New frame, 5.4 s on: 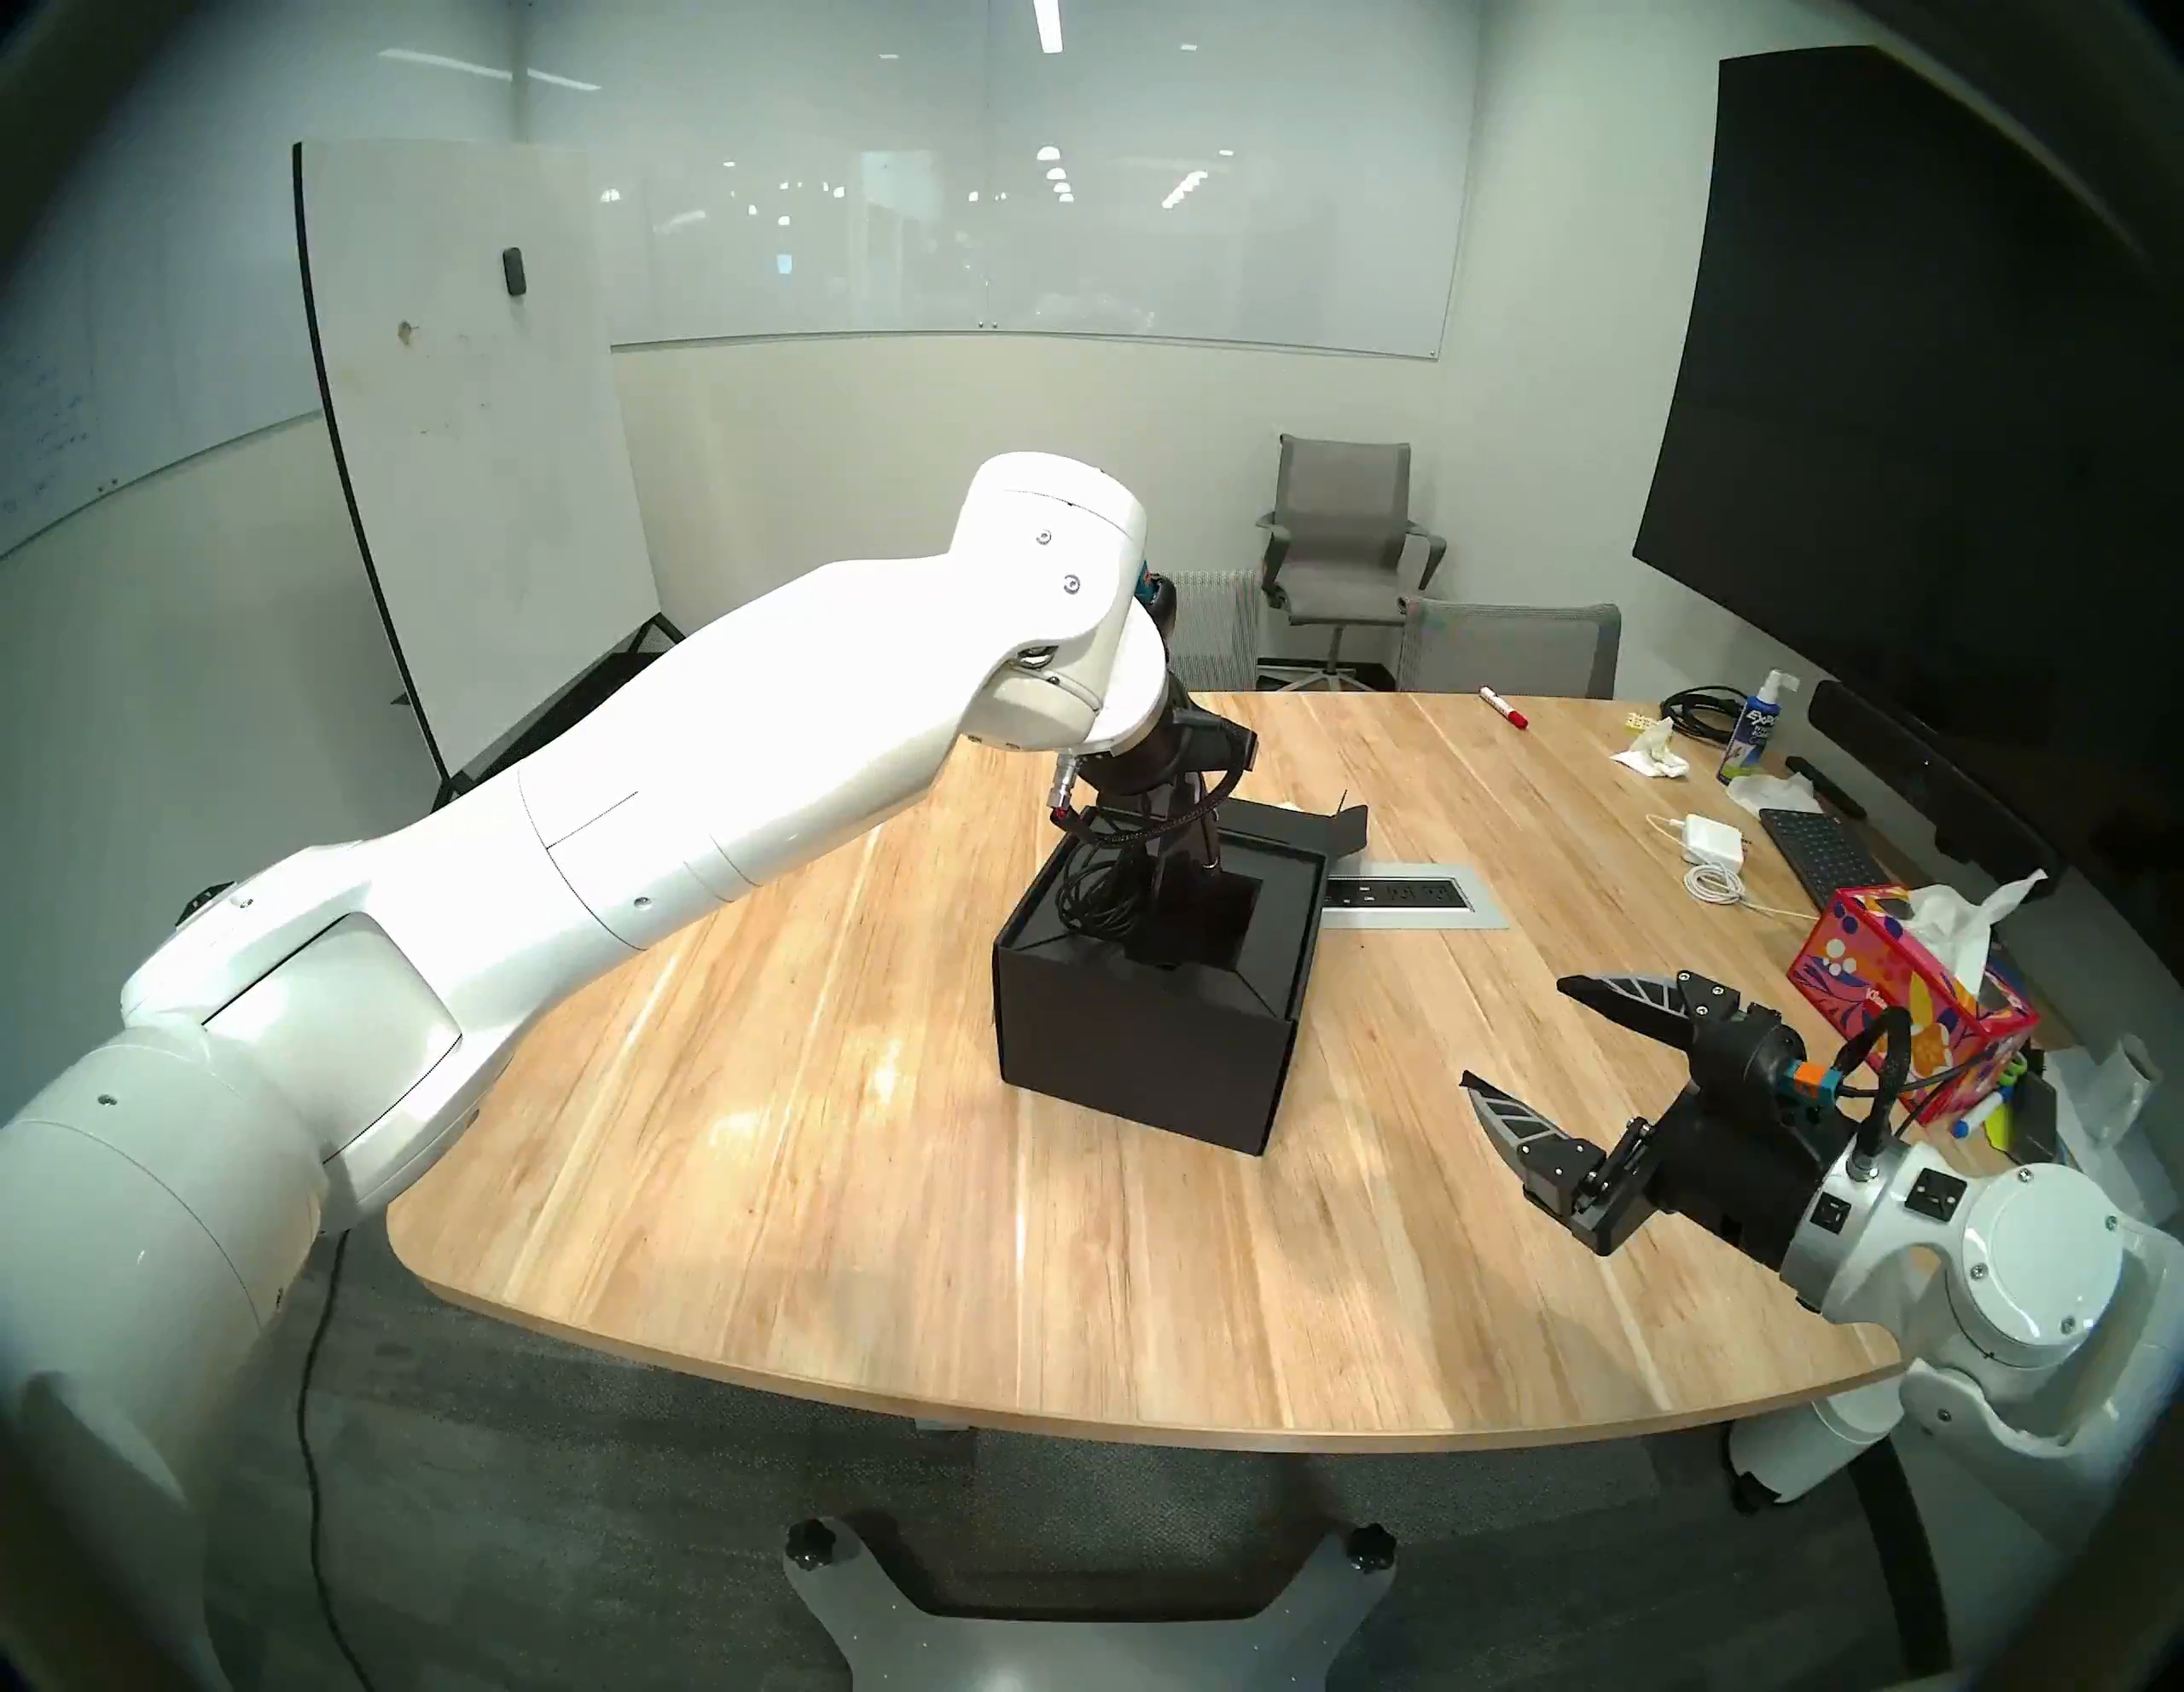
black wired mouse: (1157, 894) (1176, 903) (1191, 911) stops
robot's left gripper: (1167, 766)/(1171, 767) (1183, 769)/(1188, 770) (1195, 787)/(1200, 787) (1189, 792)/(1192, 793) (1212, 810)/(1217, 811) (1217, 810)/(1221, 810) (1212, 818)/(1216, 819) (1216, 829)/(1220, 830) (1184, 831)/(1208, 836) (1136, 820)/(1235, 842) (1122, 796)/(1227, 816)

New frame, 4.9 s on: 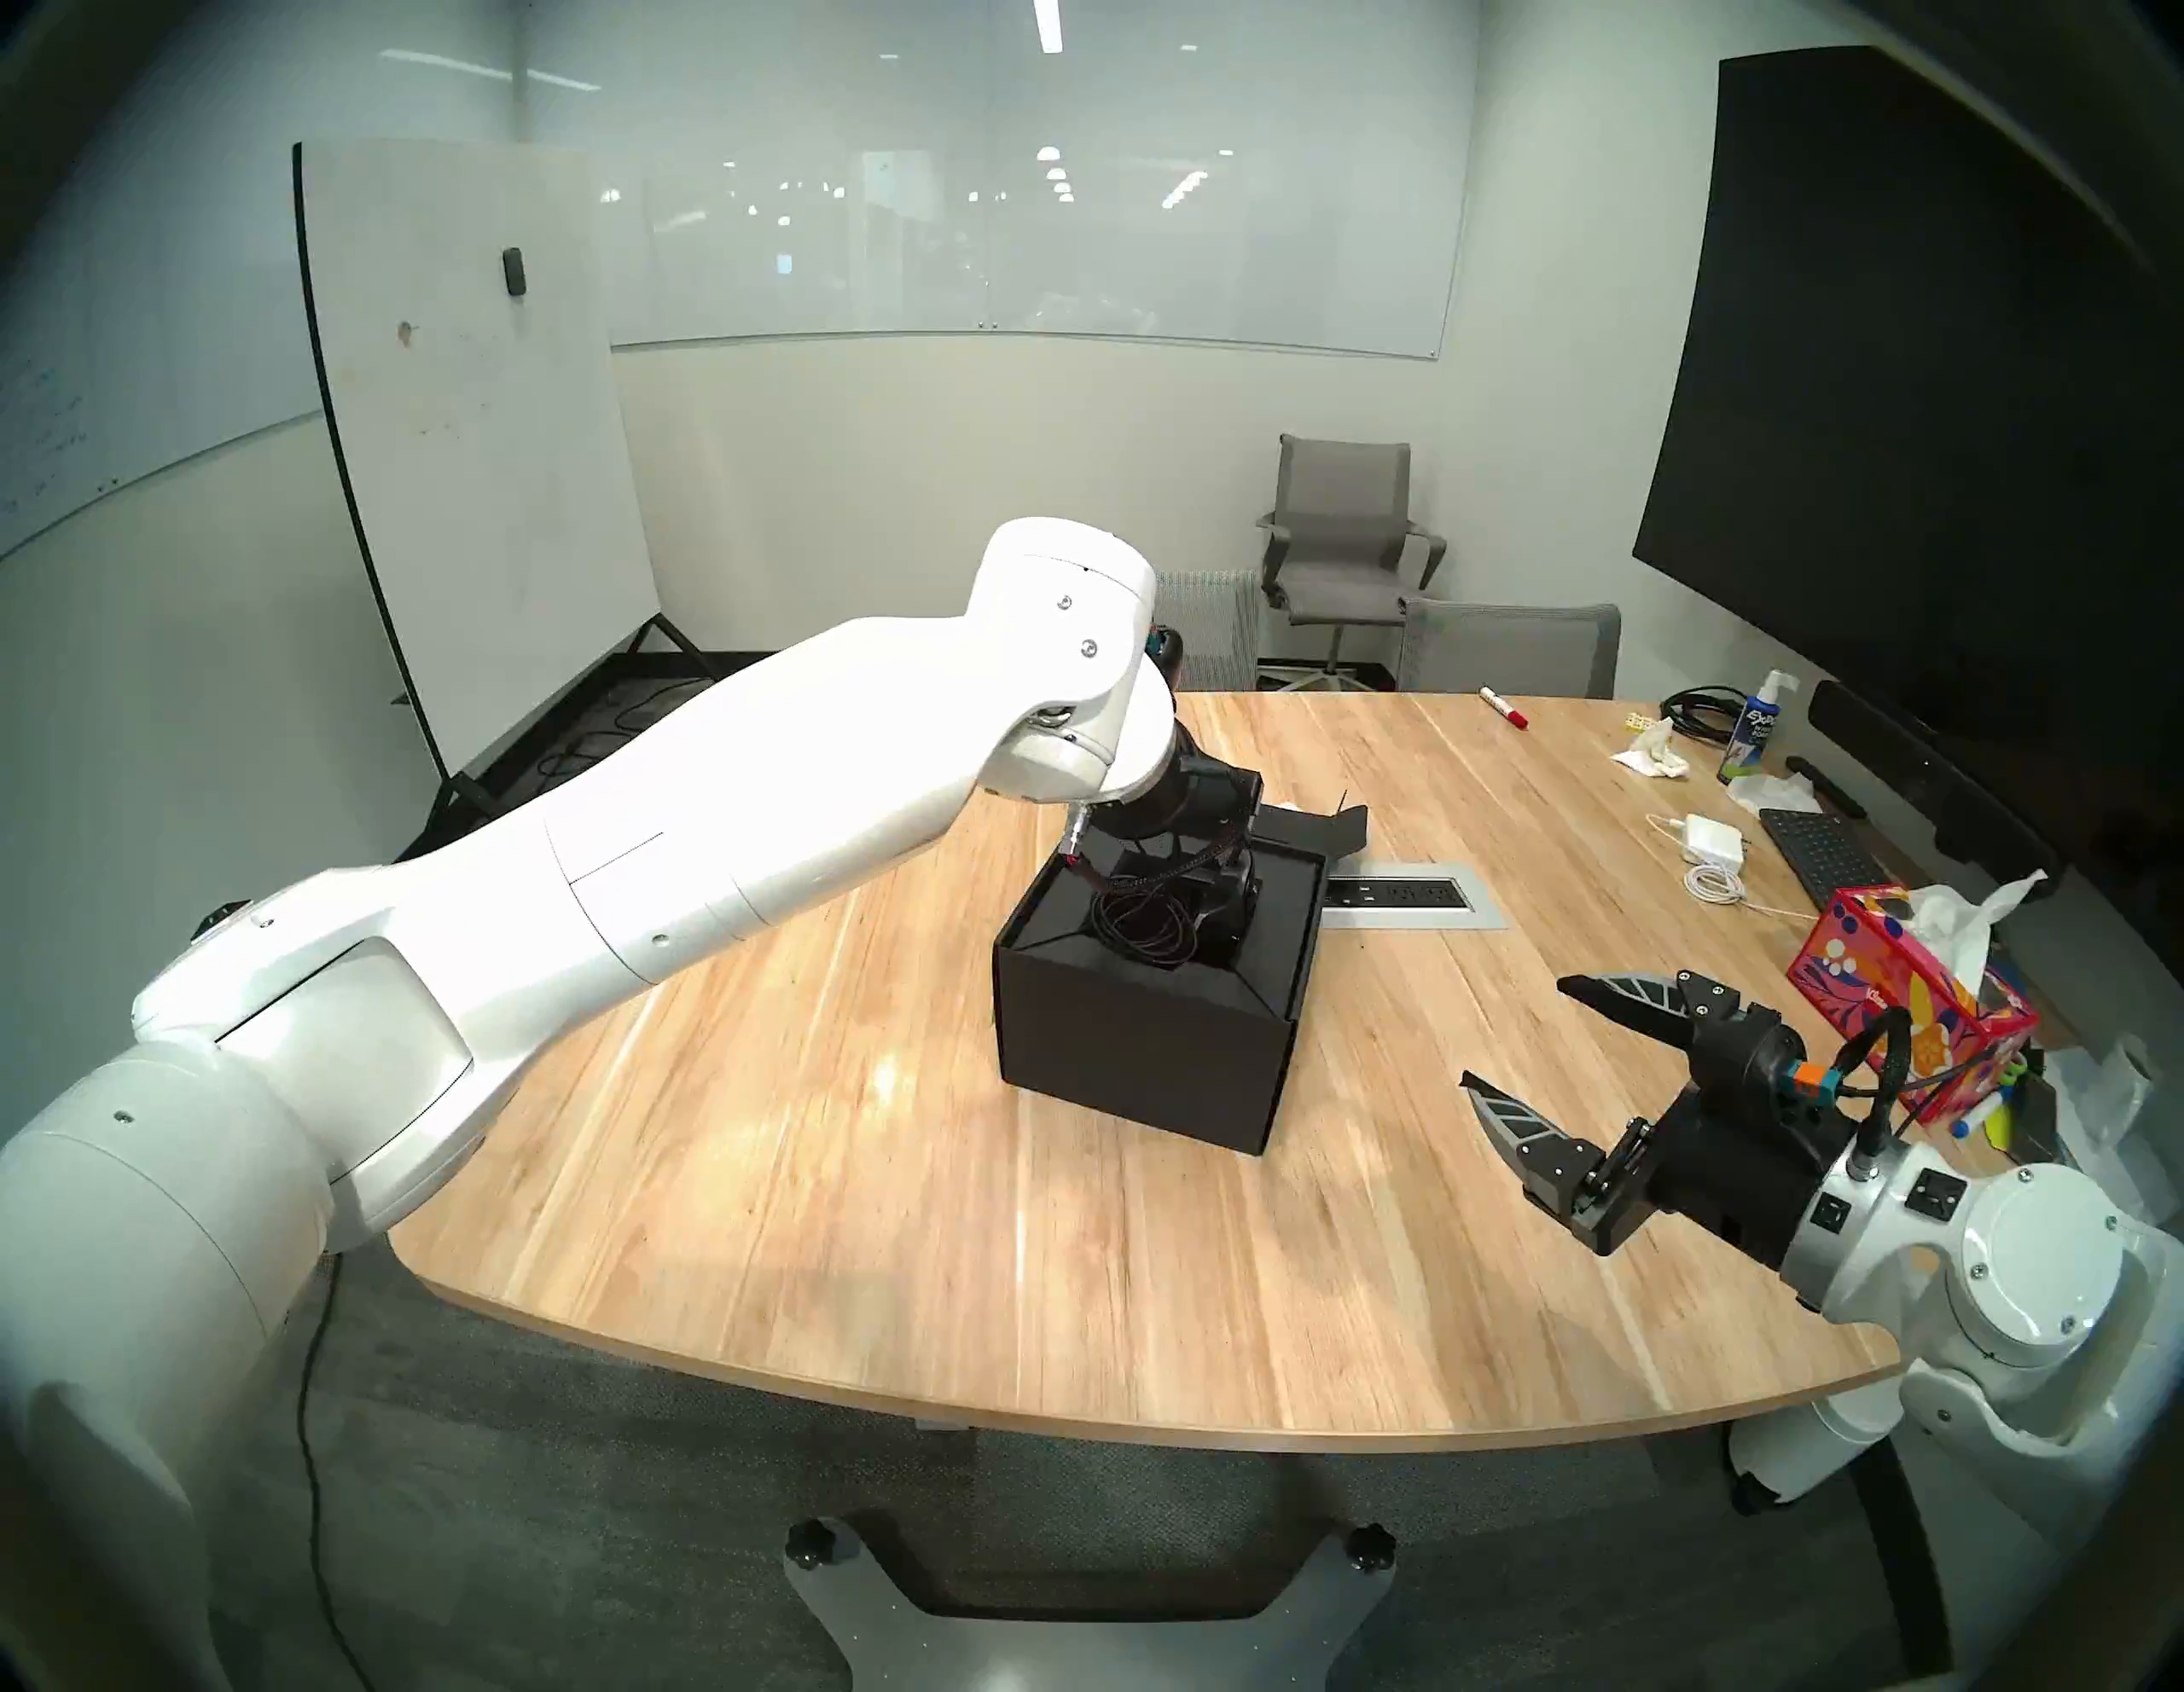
robot's left gripper: (1125, 801)/(1229, 822) (1097, 783)/(1205, 803) (1022, 792)/(1126, 809) (915, 833)/(1017, 849) (838, 907)/(933, 924) (828, 913)/(915, 920) (803, 930)/(881, 938) (795, 922)/(863, 940) (793, 953)/(845, 989) (797, 1034)/(829, 1091) (811, 1040)/(842, 1097)

